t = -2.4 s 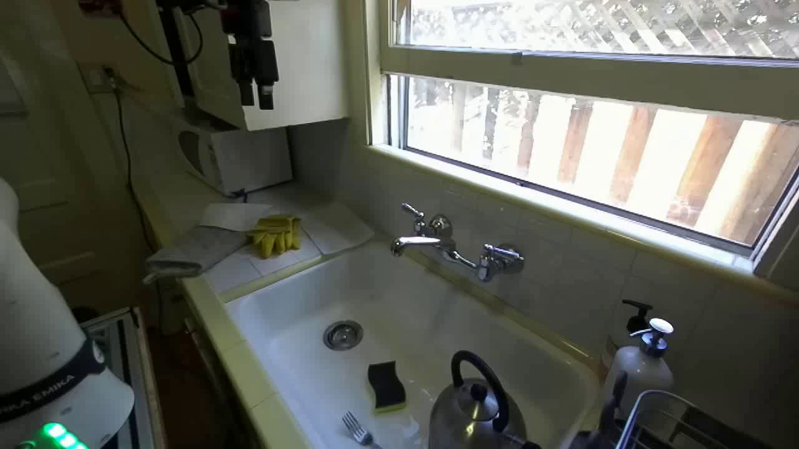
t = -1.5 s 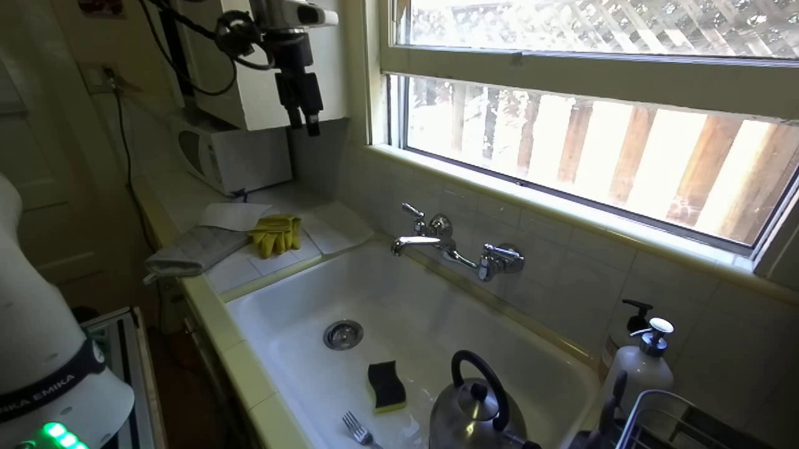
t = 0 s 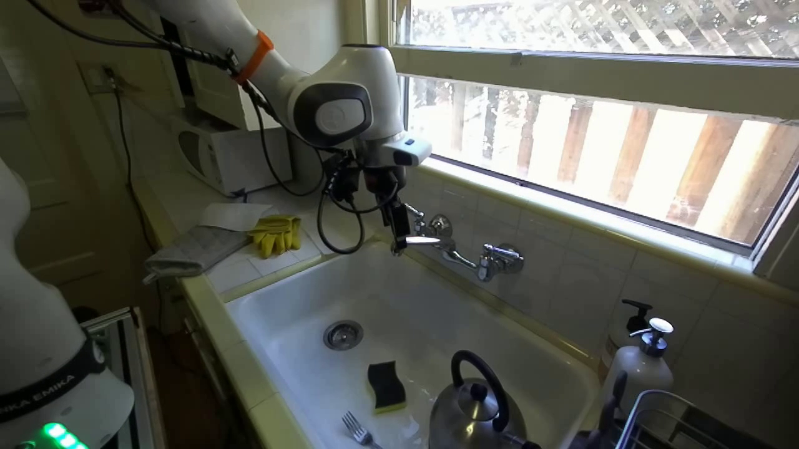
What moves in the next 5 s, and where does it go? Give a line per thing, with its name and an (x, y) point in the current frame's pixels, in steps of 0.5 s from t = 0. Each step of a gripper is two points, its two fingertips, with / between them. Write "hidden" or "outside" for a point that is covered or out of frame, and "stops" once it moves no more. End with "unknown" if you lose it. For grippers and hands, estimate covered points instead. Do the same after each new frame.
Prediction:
gripper: (401, 247)/(389, 226) (407, 244)/(394, 223) (407, 244)/(394, 224) (406, 239)/(391, 222) (404, 233)/(391, 216) (403, 227)/(390, 212) (380, 222)/(361, 209) (368, 250)/(350, 234) (367, 293)/(352, 271) (366, 292)/(352, 271) (384, 303)/(360, 285)

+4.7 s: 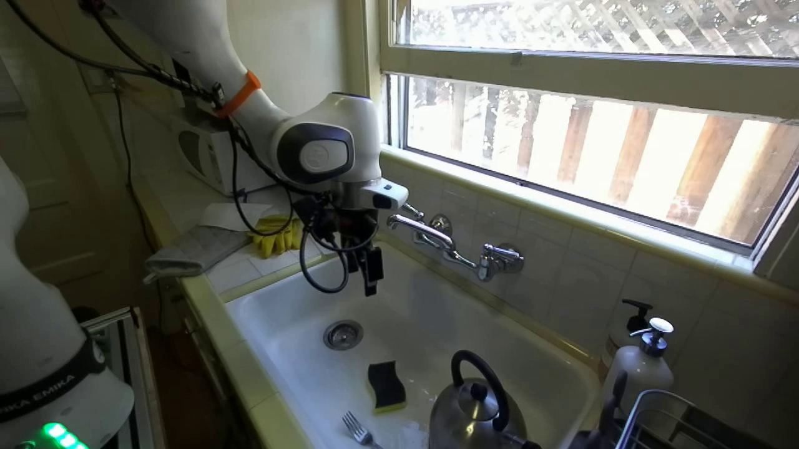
yellow and dark green sponge: (386, 387) (386, 387) (386, 387) (386, 387) (386, 387) (386, 387) (386, 387) (386, 384) (386, 385) (377, 394) (359, 394)
gripper: (370, 293)/(353, 272) (389, 321)/(360, 306) (393, 354)/(360, 342) (400, 357)/(367, 346) (400, 362)/(367, 353) (405, 372)/(370, 367) (406, 379)/(371, 377) (396, 380)/(376, 379) (396, 380)/(390, 379) (381, 391)/(375, 390) (364, 401)/(358, 399)

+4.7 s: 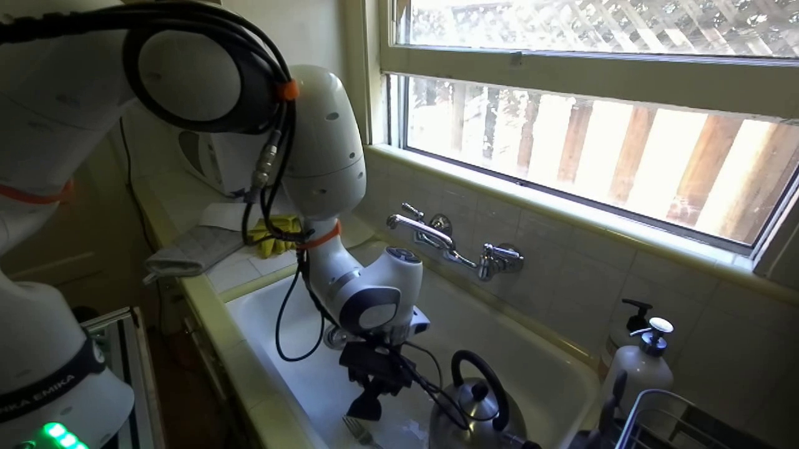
yellow and dark green sponge: (370, 400) (350, 388) (330, 375) (314, 359) (302, 340) (299, 334) (292, 335) (276, 340) (266, 331) (264, 320) (274, 312)
gripper: (375, 398)/(369, 396) (353, 399)/(347, 397) (333, 382)/(327, 380) (306, 358)/(301, 356) (298, 342)/(293, 339) (302, 335)/(297, 332) (289, 338)/(284, 335) (272, 345)/(266, 343) (263, 334)/(258, 331) (261, 322)/(255, 319) (269, 311)/(264, 308)

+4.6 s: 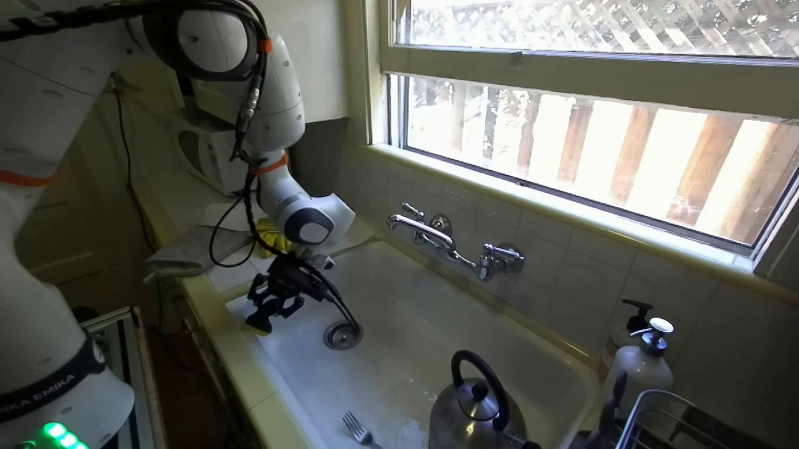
yellow and dark green sponge: (263, 318) (277, 310) (291, 302) (305, 295) (318, 291) (318, 290) (300, 307) (280, 326) (280, 340) (289, 357) (303, 376)
gripper: (262, 320)/(257, 318) (271, 309)/(266, 307) (285, 304)/(280, 302) (306, 297)/(301, 295) (321, 292)/(316, 290) (321, 291)/(317, 289) (301, 307)/(297, 305) (281, 328)/(276, 326) (284, 343)/(279, 340) (294, 363)/(289, 359) (309, 383)/(304, 379)

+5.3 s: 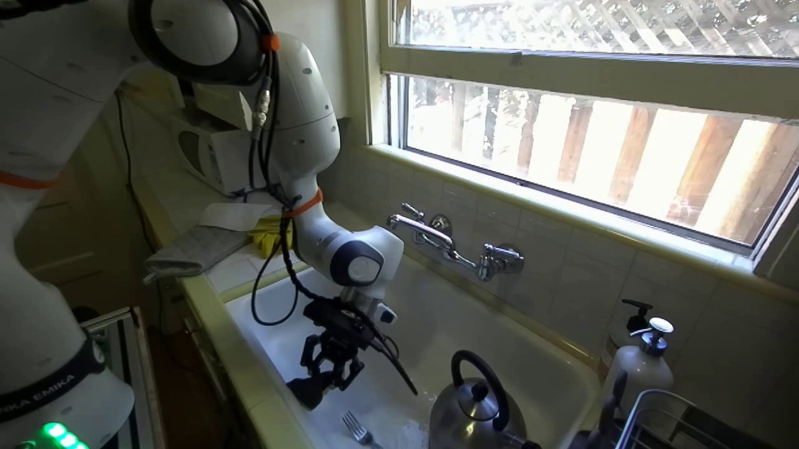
yellow and dark green sponge: (313, 388) (329, 397) (350, 395) (361, 403) (365, 408) (365, 409) (367, 407) (376, 394) (387, 377) (392, 367) (393, 365)
metal fork: (367, 440) (367, 440) (367, 440) (367, 440) (367, 440) (367, 440) (368, 440) (374, 438) (378, 428) (377, 415) (377, 410)
gripper: (320, 395)/(314, 391) (336, 403)/(330, 400) (364, 397)/(349, 389) (382, 383)/(353, 367) (366, 386)/(342, 371) (362, 387)/(355, 382) (365, 391)/(364, 391) (375, 385)/(375, 385) (384, 364)/(384, 364) (389, 355)/(389, 355) (390, 351)/(390, 351)

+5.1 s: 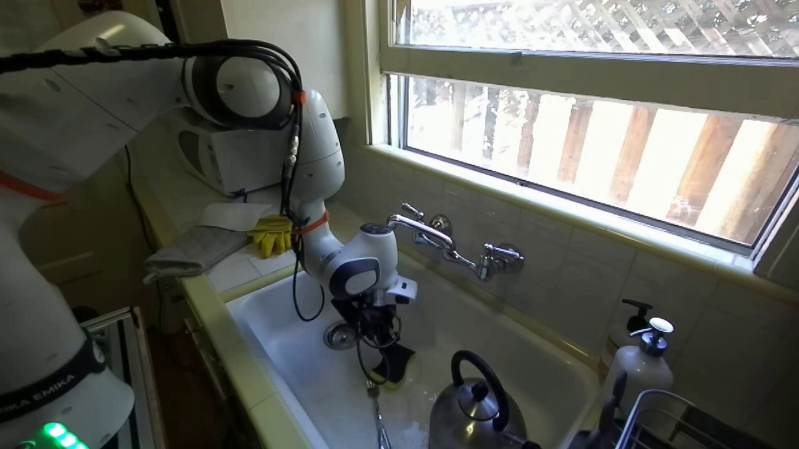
yellow and dark green sponge: (393, 365) (393, 365) (393, 366) (394, 366) (403, 363) (411, 361) stops
metal fork: (377, 410) (377, 410) (377, 410) (376, 410) (368, 403) stops
gripper: (384, 351)/(384, 351) (358, 355)/(358, 354) (370, 363)/(370, 363) (377, 372)/(376, 371) (386, 373)/(386, 373) (402, 370)/(401, 370) (398, 364)/(398, 363) (394, 359)/(393, 359) (396, 359)/(396, 359) (399, 357)/(399, 356) (410, 361)/(410, 360)

